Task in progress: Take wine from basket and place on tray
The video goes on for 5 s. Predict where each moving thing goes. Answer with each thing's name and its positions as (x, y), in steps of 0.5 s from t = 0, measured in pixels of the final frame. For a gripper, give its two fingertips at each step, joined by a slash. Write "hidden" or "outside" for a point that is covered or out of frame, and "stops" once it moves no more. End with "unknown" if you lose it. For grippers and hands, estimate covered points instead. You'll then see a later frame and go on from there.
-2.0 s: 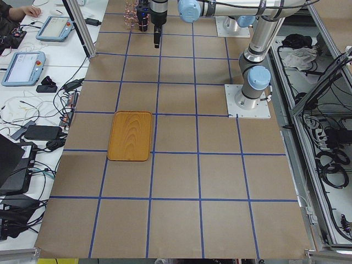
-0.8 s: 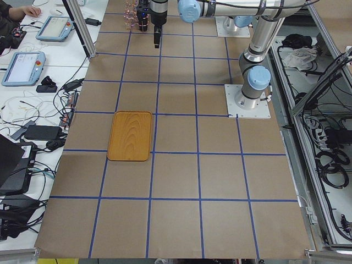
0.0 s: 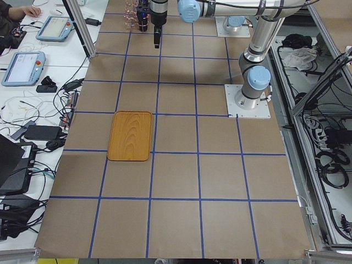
dark wine bottle: (143, 14) (143, 14) (143, 14) hidden hidden hidden hidden (172, 29) (172, 36) (172, 44) (171, 48)
robot's left gripper: (157, 48)/(159, 37) (157, 49)/(159, 37) (157, 49)/(159, 37) (158, 49)/(159, 37) (157, 49)/(159, 37) (156, 49)/(157, 37) (155, 57)/(154, 45) (153, 68)/(152, 55) (151, 72)/(150, 59) (151, 74)/(149, 60) (151, 75)/(149, 61)
robot's right gripper: outside outside outside outside outside outside outside (173, 14)/(175, 11) (174, 26)/(176, 23) (173, 30)/(175, 27) (173, 31)/(175, 28)

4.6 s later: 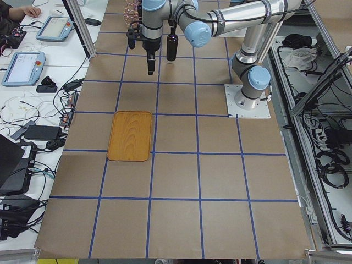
robot's left gripper: (151, 74)/(149, 61) (151, 75)/(149, 61) (151, 75)/(150, 61) (152, 74)/(151, 61) (152, 65)/(152, 52) (155, 48)/(157, 36) (166, 31)/(168, 21) (173, 33)/(175, 23) (169, 37)/(172, 27) (167, 40)/(170, 31) (167, 40)/(170, 32)
robot's right gripper: (172, 31)/(174, 28) (173, 31)/(175, 29) (172, 33)/(174, 30) (170, 33)/(176, 25) (165, 16)/(169, 9) outside outside stops

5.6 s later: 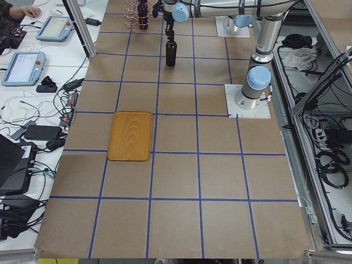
dark wine bottle: (171, 51) (167, 52) (162, 54) (150, 74) (138, 95) (132, 109) (130, 118) (129, 124) stops
robot's left gripper: (169, 40)/(170, 36) (168, 38)/(169, 35) (160, 40)/(161, 36) (145, 53)/(147, 50) (133, 80)/(135, 75) (127, 103)/(130, 98) (125, 111)/(128, 106) (124, 113)/(129, 104) (129, 96)/(137, 83) (145, 65)/(149, 52) (158, 43)/(161, 31)

